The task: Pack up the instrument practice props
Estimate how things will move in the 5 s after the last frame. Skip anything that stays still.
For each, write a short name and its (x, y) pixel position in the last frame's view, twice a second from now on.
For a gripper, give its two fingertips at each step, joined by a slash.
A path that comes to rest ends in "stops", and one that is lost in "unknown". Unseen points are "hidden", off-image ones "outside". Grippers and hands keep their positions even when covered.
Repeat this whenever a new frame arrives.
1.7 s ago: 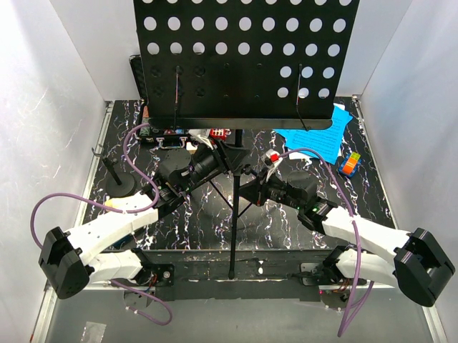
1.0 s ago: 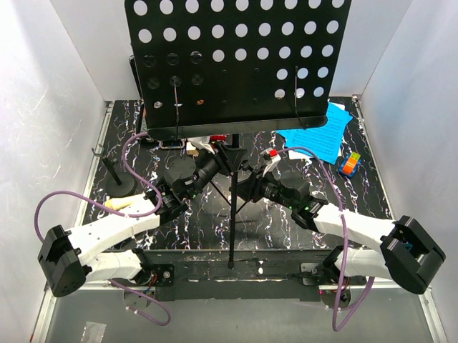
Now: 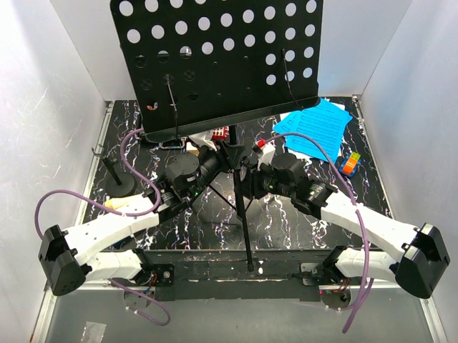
black perforated music stand: (225, 94) (230, 95) (235, 97) (235, 102) (236, 107) (236, 109) (236, 109) (239, 111) (242, 111) (241, 109) (245, 106)
robot's left gripper: (238, 144)/(245, 146) (245, 140)/(252, 142) (248, 151)/(253, 153) (239, 160)/(244, 164) (243, 161)/(248, 164) (243, 162)/(248, 165) (244, 161)/(249, 165) (246, 164)/(251, 167) (245, 163)/(250, 166) (245, 159)/(250, 163) (252, 158)/(257, 161)
robot's right gripper: (235, 187)/(239, 185) (241, 187)/(245, 186) (242, 190)/(245, 188) (242, 194)/(245, 192) (240, 199)/(249, 192) (242, 199)/(253, 188) (246, 200)/(257, 187) (240, 210)/(248, 197) (234, 205)/(241, 193) (235, 202)/(241, 191) (243, 198)/(243, 198)

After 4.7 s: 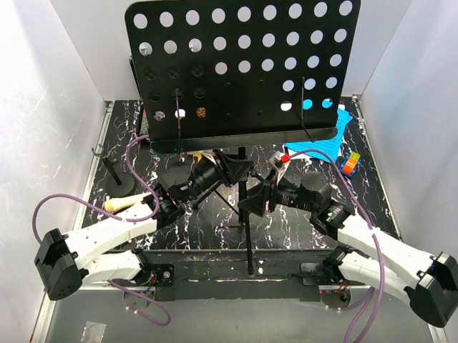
black perforated music stand: (243, 106) (247, 107) (251, 108) (255, 114) (257, 124) (258, 128) (260, 130) (258, 130) (252, 133) (250, 143) (249, 157)
robot's left gripper: (249, 158)/(254, 162) (253, 156)/(259, 159) (256, 162)/(261, 165) (253, 170)/(258, 174) (245, 171)/(250, 173) (248, 168)/(252, 170) (249, 166)/(253, 168) (250, 162)/(255, 163) (245, 160)/(251, 161) (247, 167)/(252, 167) (243, 165)/(248, 165)
robot's right gripper: (238, 201)/(245, 192) (244, 198)/(245, 197) (251, 196)/(260, 187) (259, 196)/(273, 184) (255, 204)/(267, 193) (244, 206)/(255, 196) (242, 200)/(244, 199) (248, 200)/(248, 200) (251, 198)/(251, 198) stops

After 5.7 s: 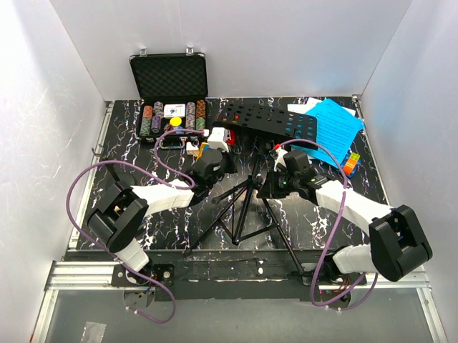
blue sheet music: (328, 133) (328, 133) (328, 133) (328, 133) (327, 132) (326, 132) (326, 132) (326, 132) (325, 132) (321, 128) (318, 125)
white paper sheets: (320, 126) (320, 126) (320, 126) (320, 126) (319, 126) (318, 126) (318, 126) (318, 126) (317, 126) (313, 125) (310, 124)
robot's left gripper: (238, 154)/(239, 154) (224, 152)/(238, 153) (209, 169)/(229, 169) (201, 197)/(222, 194) (206, 212)/(224, 210) (207, 216)/(222, 214) (208, 215)/(225, 213) (209, 217)/(226, 216) (227, 216)/(230, 216) (230, 209)/(232, 209) (232, 200)/(235, 201)
robot's right gripper: (259, 195)/(259, 195) (256, 192)/(264, 191) (253, 183)/(268, 182) (244, 192)/(258, 197) (245, 200)/(251, 203) (246, 202)/(251, 204) (244, 203)/(249, 206) (245, 202)/(250, 205) (247, 202)/(252, 204) (248, 197)/(257, 199) (247, 192)/(261, 194)

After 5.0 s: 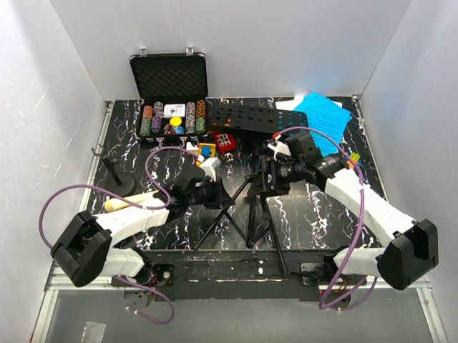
black perforated music stand: (255, 163) (256, 161) (257, 162) (255, 163) (256, 162) (257, 158) (256, 157) (255, 155) (255, 153) (256, 157) (264, 161)
blue sheet music: (318, 125) (318, 125) (318, 125) (318, 125) (318, 125) (322, 126) (323, 126) (321, 126) (320, 127) (324, 130) (326, 134)
robot's left gripper: (232, 201)/(234, 202) (231, 196)/(234, 196) (231, 195)/(234, 195) (231, 197)/(233, 197) (232, 196)/(234, 196) (234, 190)/(237, 190) (234, 187)/(237, 187) (237, 186)/(240, 185) (237, 186)/(239, 185) (239, 188)/(241, 187) (240, 195)/(242, 194)
robot's right gripper: (248, 193)/(260, 195) (259, 180)/(274, 182) (269, 181)/(280, 192) (261, 163)/(270, 173) (258, 191)/(260, 192) (261, 196)/(261, 196) (255, 197)/(255, 197) (247, 195)/(247, 195) (244, 198)/(244, 198) (241, 193)/(248, 195) (243, 184)/(257, 186)

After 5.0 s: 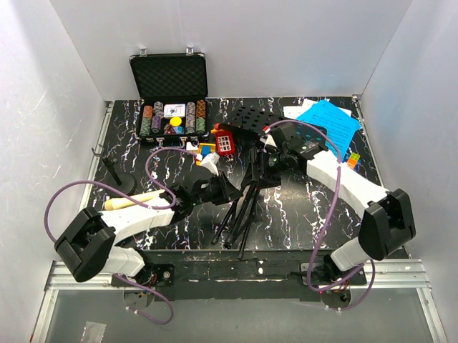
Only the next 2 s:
blue sheet music: (326, 134) (326, 134) (326, 134) (321, 132) (313, 127)
white paper sheets: (317, 128) (317, 128) (317, 128) (313, 126) (306, 124)
robot's left gripper: (240, 194)/(243, 194) (237, 199)/(239, 198) (236, 201)/(239, 200) (238, 208)/(243, 207) (240, 201)/(252, 201)
robot's right gripper: (242, 184)/(256, 187) (254, 191)/(269, 196) (242, 190)/(256, 199) (246, 196)/(252, 200) (247, 196)/(255, 200)

